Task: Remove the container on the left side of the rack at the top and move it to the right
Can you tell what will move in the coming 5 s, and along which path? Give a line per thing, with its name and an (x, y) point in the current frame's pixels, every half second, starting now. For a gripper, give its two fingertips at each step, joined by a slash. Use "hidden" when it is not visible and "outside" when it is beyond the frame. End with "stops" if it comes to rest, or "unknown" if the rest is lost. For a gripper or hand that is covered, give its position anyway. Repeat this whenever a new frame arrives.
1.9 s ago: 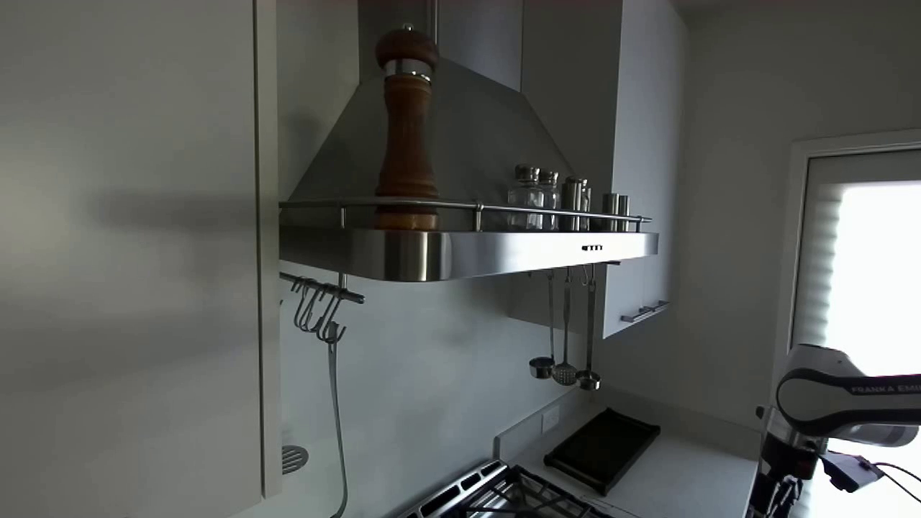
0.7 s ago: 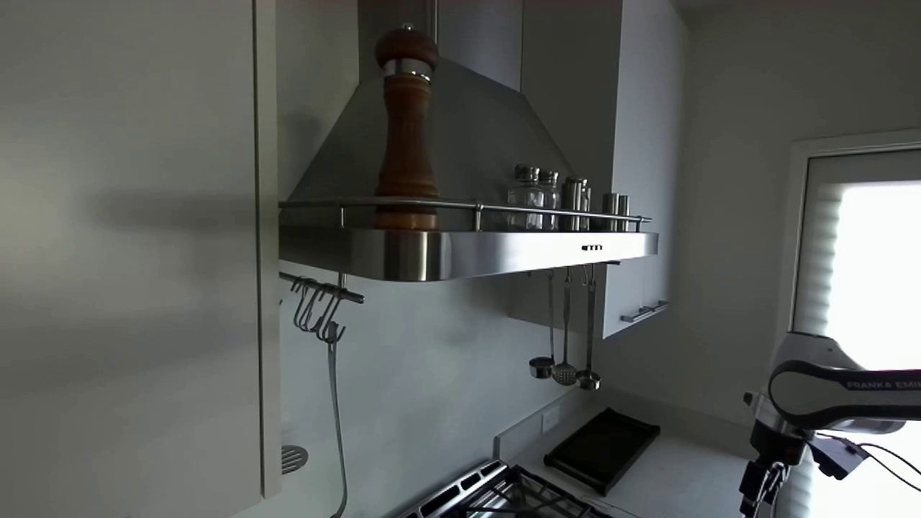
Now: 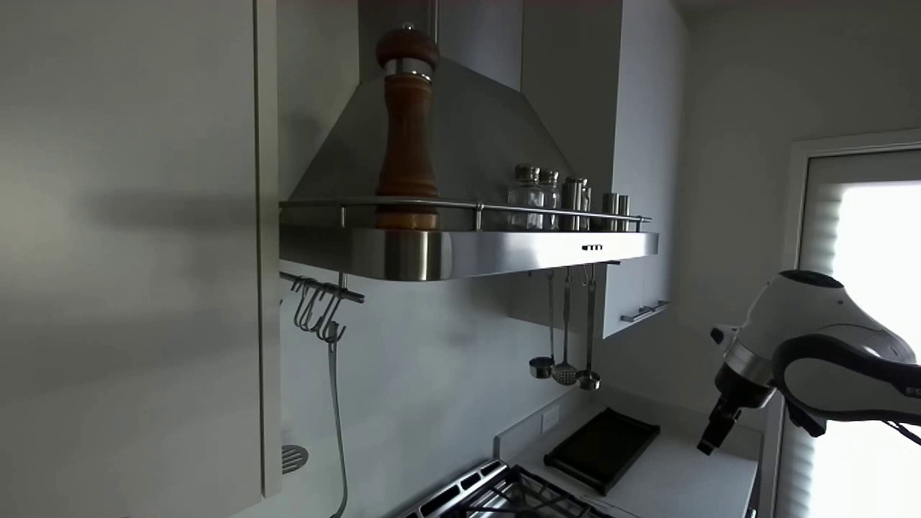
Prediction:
gripper: (717, 424)/(705, 451) (712, 415)/(700, 443) (695, 372)/(684, 403) (662, 320)/(650, 357) (657, 313)/(644, 351) (658, 278)/(644, 317) (633, 244)/(618, 287) (635, 240)/(618, 282) (634, 213)/(606, 247) (626, 204)/(595, 235) (620, 196)/(579, 215)

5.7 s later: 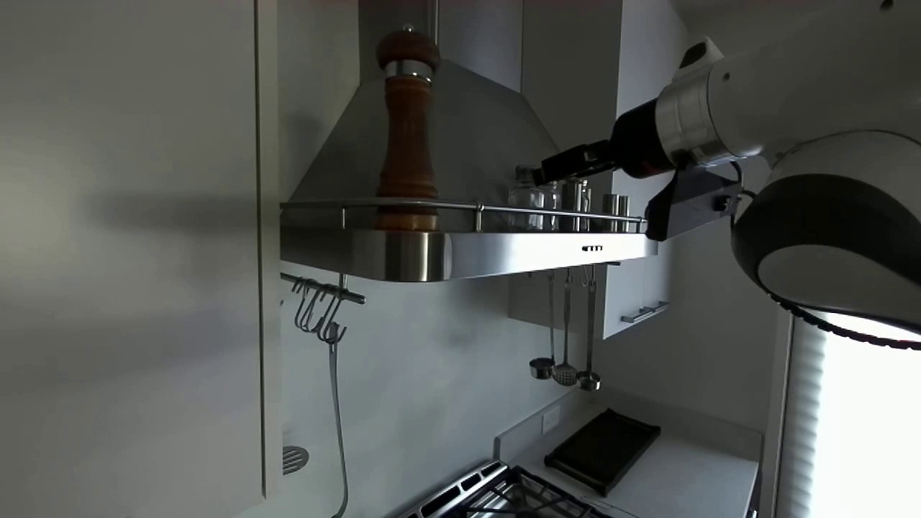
glass shaker with metal lid: (525, 200) (525, 200) (525, 200) (524, 200) (522, 199) (521, 199) (520, 194) (521, 168) (526, 147) (539, 129) (552, 114)
gripper: (582, 168)/(538, 178) (559, 174)/(515, 181) (549, 176)/(508, 180) (535, 179)/(510, 182) (542, 177)/(502, 180) (525, 176)/(506, 177) (524, 175)/(506, 176) (528, 149)/(509, 148) (534, 125)/(515, 122) (544, 103)/(525, 99) (566, 96)/(547, 92)

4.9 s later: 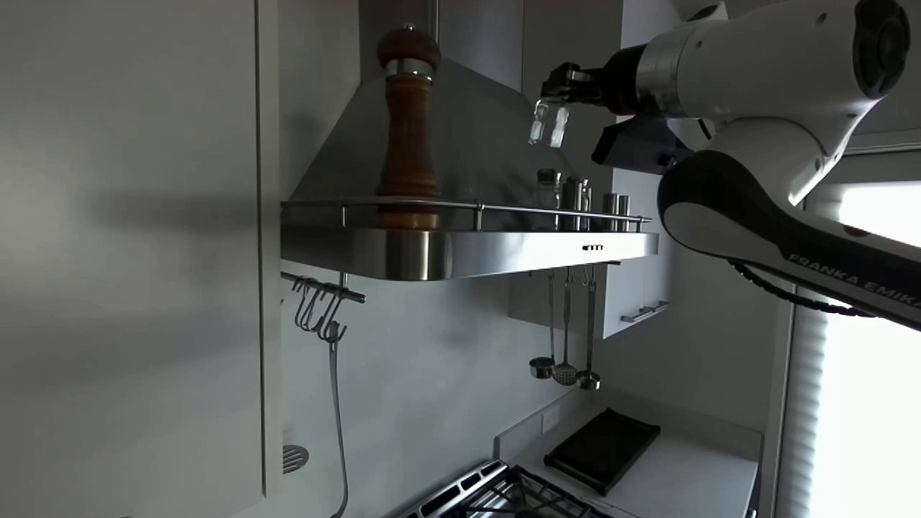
glass shaker with metal lid: (551, 114) (560, 117) (570, 123) (581, 133) (591, 145) (602, 156) (605, 165) (606, 175) (603, 187) (604, 198) (603, 204)
gripper: (563, 96)/(544, 92) (575, 101)/(557, 97) (577, 104)/(558, 101) (599, 116)/(581, 113) (617, 127)/(598, 124) (617, 141)/(599, 138) (616, 151)/(598, 148) (616, 162)/(598, 160) (612, 172)/(595, 170) (612, 182)/(594, 181) (608, 187)/(590, 187)

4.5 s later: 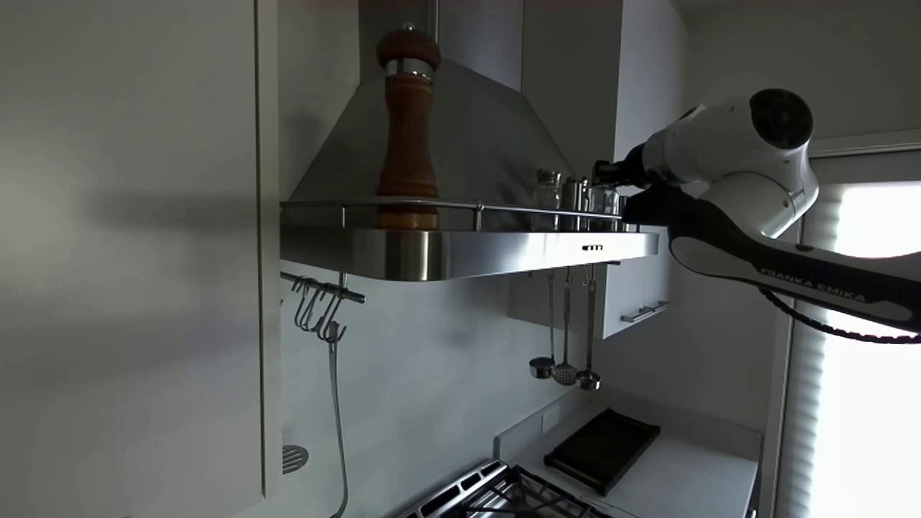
gripper: (611, 182)/(594, 181) (608, 187)/(590, 187) (610, 187)/(593, 186) (613, 187)/(595, 187) (615, 187)/(598, 187) (613, 187)/(596, 187) (618, 188)/(591, 187) (628, 183)/(588, 182) (642, 161)/(600, 160) (672, 148)/(626, 152) (699, 146)/(651, 151)

